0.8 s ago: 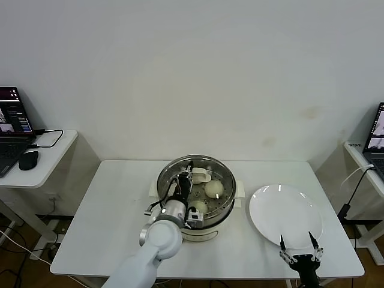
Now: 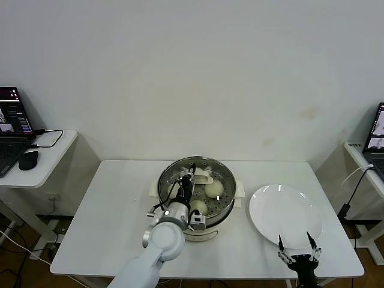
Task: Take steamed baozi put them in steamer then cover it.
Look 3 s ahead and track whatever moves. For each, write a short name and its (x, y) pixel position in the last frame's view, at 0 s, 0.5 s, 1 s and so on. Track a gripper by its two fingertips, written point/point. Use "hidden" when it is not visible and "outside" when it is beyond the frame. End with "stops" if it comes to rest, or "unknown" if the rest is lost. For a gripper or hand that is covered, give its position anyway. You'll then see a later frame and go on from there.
robot's left gripper: (195, 163)/(196, 164) (195, 160)/(196, 167) (188, 161)/(193, 179) (147, 176)/(168, 192) (107, 219)/(135, 224) (100, 245)/(127, 246) unknown
robot's right gripper: (307, 232)/(280, 235) (306, 232)/(279, 235) (305, 233)/(279, 235) (302, 231)/(276, 234) (291, 239)/(266, 243) (282, 249)/(257, 255) unknown

